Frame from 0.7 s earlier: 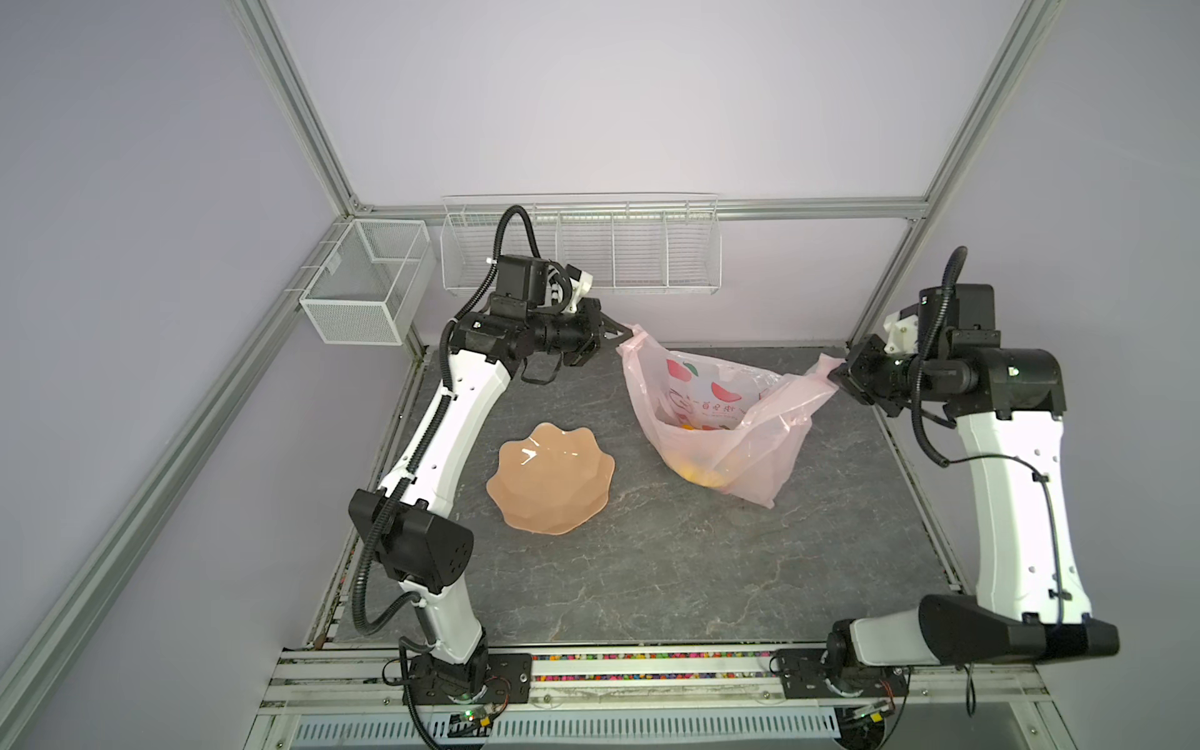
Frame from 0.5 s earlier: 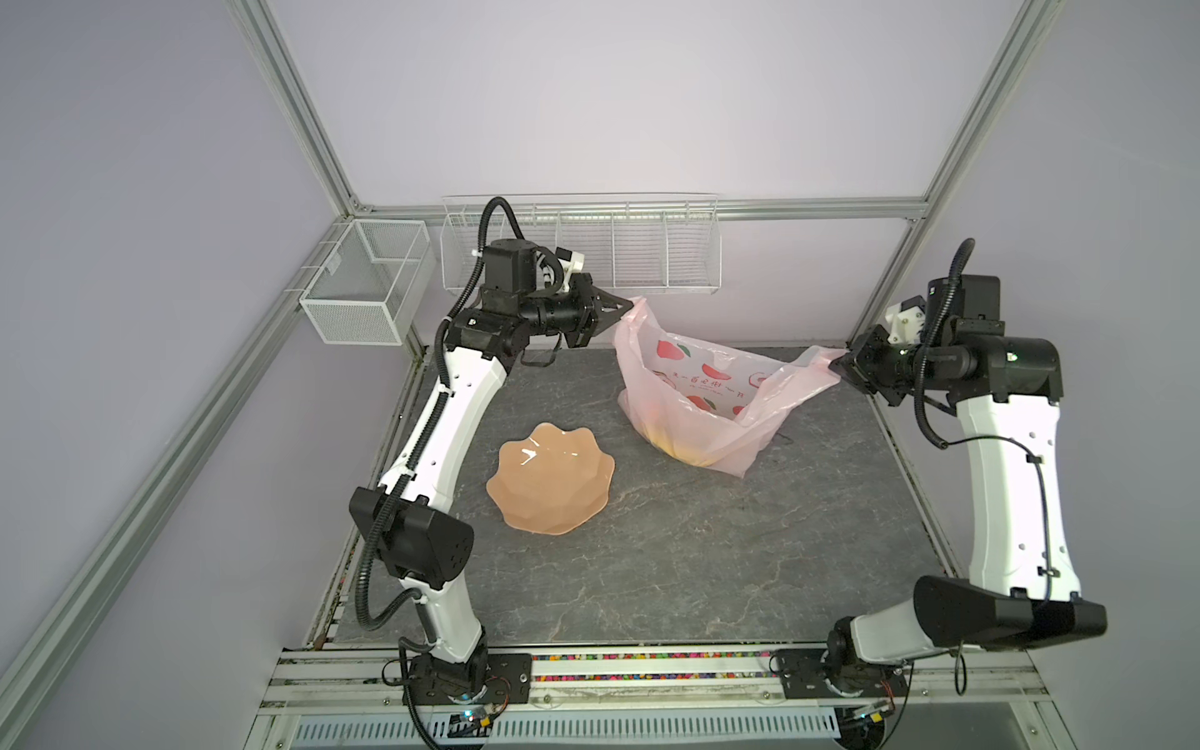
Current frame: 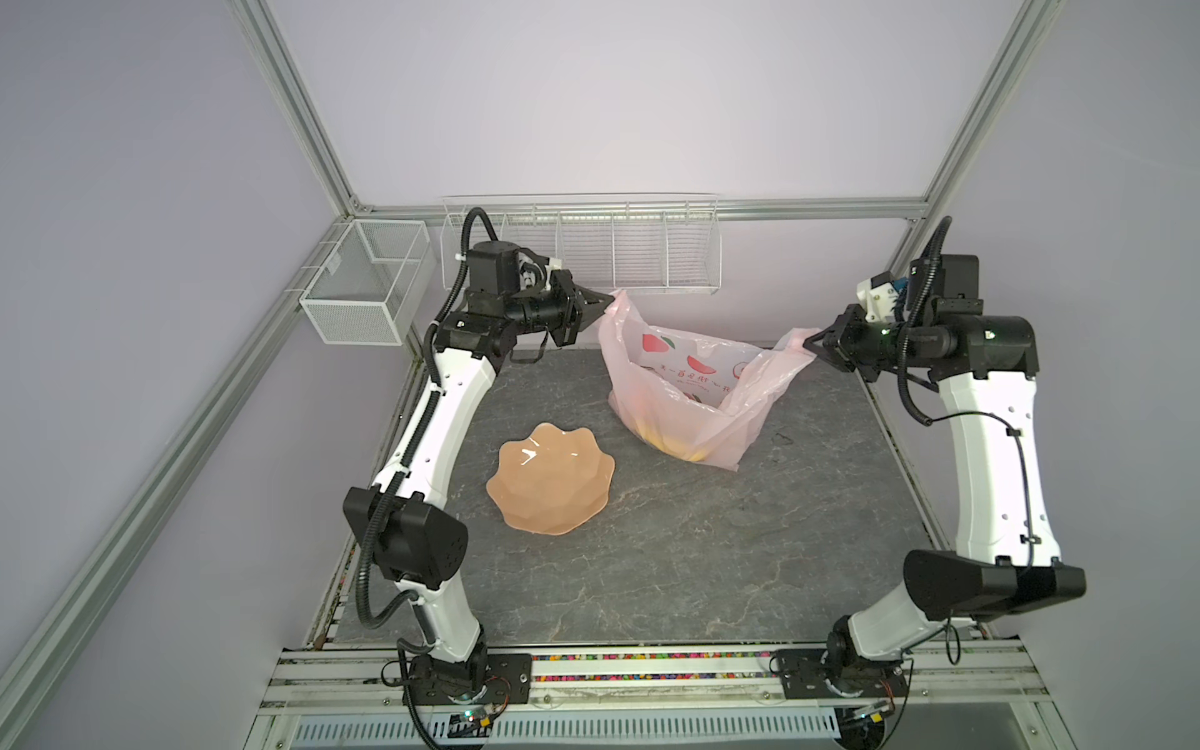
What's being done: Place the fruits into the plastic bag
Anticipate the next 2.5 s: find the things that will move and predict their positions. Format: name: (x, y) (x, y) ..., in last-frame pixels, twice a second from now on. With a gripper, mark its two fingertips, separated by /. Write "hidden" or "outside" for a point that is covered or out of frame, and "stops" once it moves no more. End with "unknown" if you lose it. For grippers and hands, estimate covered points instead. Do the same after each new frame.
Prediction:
pink plastic bag: (698, 386) (684, 416) (672, 444) (660, 454) stops
left gripper: (615, 298)/(613, 304) (602, 336)/(600, 341) (564, 298)/(559, 341) (521, 336)/(512, 365) (494, 425)/(501, 452) (499, 458)/(508, 480)
right gripper: (802, 341)/(804, 347) (769, 356)/(771, 362) (803, 342)/(836, 371) (831, 384)/(846, 409) (824, 453)/(822, 477) (798, 461)/(793, 489)

